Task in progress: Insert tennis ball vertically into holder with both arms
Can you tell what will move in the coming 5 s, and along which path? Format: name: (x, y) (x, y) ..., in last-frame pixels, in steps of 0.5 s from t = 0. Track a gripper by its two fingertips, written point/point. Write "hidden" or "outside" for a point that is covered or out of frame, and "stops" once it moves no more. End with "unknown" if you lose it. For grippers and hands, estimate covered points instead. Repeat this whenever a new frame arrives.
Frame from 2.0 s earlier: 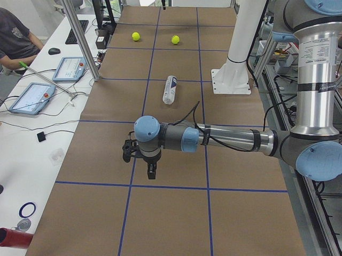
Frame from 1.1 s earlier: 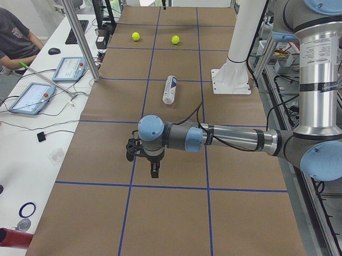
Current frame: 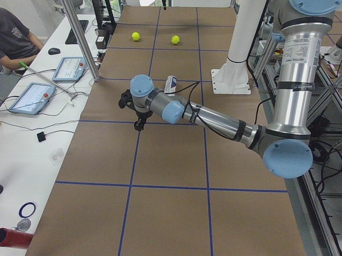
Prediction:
robot's left gripper: (142, 128)/(150, 115) (143, 92)/(154, 84) (156, 75)/(167, 71) (158, 69)/(170, 68) (159, 73)/(171, 74) (163, 72)/(175, 73) (165, 73)/(177, 75) (166, 75)/(177, 77) (167, 77)/(178, 79) stops

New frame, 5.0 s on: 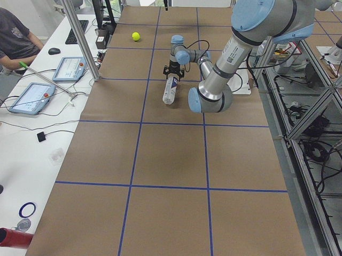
clear tennis ball can: (170, 89) (170, 89) (169, 89) (170, 89) (170, 89) (170, 90) (169, 89) (168, 85) (164, 75) (161, 66) (158, 56)
robot's left gripper: (168, 79)/(179, 81) (166, 78)/(177, 81) (166, 80)/(177, 82) (166, 81)/(178, 83) (166, 81)/(178, 84) (166, 81)/(177, 83) (166, 81)/(177, 83) (166, 81)/(176, 82) (160, 64)/(169, 66) (153, 43)/(163, 42) (151, 43)/(160, 40)
robot's right gripper: (168, 12)/(167, 8) (168, 12)/(167, 8) (168, 12)/(167, 8) (168, 12)/(167, 8) (168, 12)/(167, 8) (168, 12)/(167, 8) (168, 12)/(167, 8) (168, 12)/(167, 8) (167, 12)/(167, 8) (165, 13)/(164, 9) (164, 18)/(163, 15)

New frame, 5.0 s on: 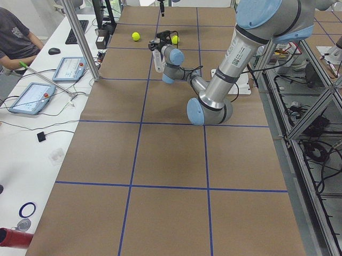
clear tennis ball can: (158, 57) (159, 56) (160, 57) (162, 59) (163, 60) (163, 62) (164, 63) (164, 64) (166, 65) (167, 67) (168, 67)
yellow tennis ball: (175, 39) (175, 39) (175, 39) (175, 39) (175, 39) (175, 40) (175, 40) (175, 40) (170, 39) (166, 39) (165, 38)
robot's left gripper: (151, 43)/(160, 40) (152, 44)/(162, 41) (157, 48)/(167, 45) (157, 49)/(167, 46) (157, 49)/(167, 46) (158, 51)/(167, 49) (158, 52)/(167, 49) (159, 52)/(168, 50) (160, 54)/(170, 52) stops
robot's right gripper: (164, 18)/(163, 14) (167, 22)/(166, 19) (172, 29)/(171, 26) (177, 36)/(176, 32) (178, 40)/(177, 35) (178, 42)/(177, 37) (177, 43)/(176, 39) (176, 43)/(175, 39) (170, 42)/(170, 40) (166, 42)/(167, 39) (165, 40)/(166, 37)

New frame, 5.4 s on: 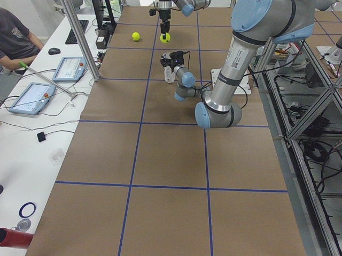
yellow tennis ball: (165, 38) (167, 41) (169, 44) (171, 47) (171, 48) (170, 59) (170, 76) stops
robot's right gripper: (165, 41)/(167, 39) (167, 44)/(169, 42) (169, 46)/(171, 45) (170, 50)/(173, 48) (170, 50)/(173, 49) (170, 51)/(173, 49) (169, 51)/(173, 48) (161, 45)/(165, 42) (147, 37)/(151, 32) (140, 34)/(143, 29) (136, 37)/(140, 32)

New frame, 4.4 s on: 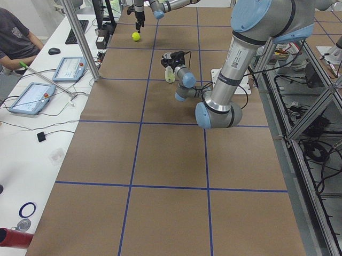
yellow tennis ball: (136, 36) (136, 36) (136, 36) (136, 36) (135, 34) (137, 33) (150, 36) (164, 40) (168, 43) (171, 47) (171, 54)
robot's right gripper: (141, 34)/(144, 29) (137, 36)/(141, 31) (136, 39)/(141, 34) (136, 40)/(140, 35) (137, 40)/(139, 36) (137, 36)/(140, 33) (152, 38)/(156, 35) (164, 43)/(168, 41) (169, 47)/(173, 45) (171, 50)/(175, 48) (170, 51)/(174, 49)

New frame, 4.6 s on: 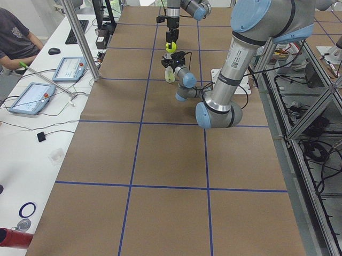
yellow tennis ball: (171, 47) (171, 55) (171, 63) (170, 69) stops
robot's left gripper: (163, 57)/(175, 54) (163, 57)/(175, 54) (163, 57)/(175, 54) (164, 55)/(175, 52) (165, 56)/(178, 51) (149, 72)/(160, 65) (130, 88)/(139, 79) (108, 106)/(117, 97) (107, 121)/(114, 109) (113, 139)/(120, 125) (129, 161)/(133, 145)
robot's right gripper: (171, 50)/(174, 48) (170, 51)/(174, 49) (169, 51)/(174, 48) (168, 50)/(174, 47) (161, 45)/(167, 42) (153, 36)/(157, 32) (148, 26)/(151, 21) (149, 23)/(151, 17) (151, 21)/(153, 15) (156, 17)/(157, 12) (162, 14)/(162, 9)

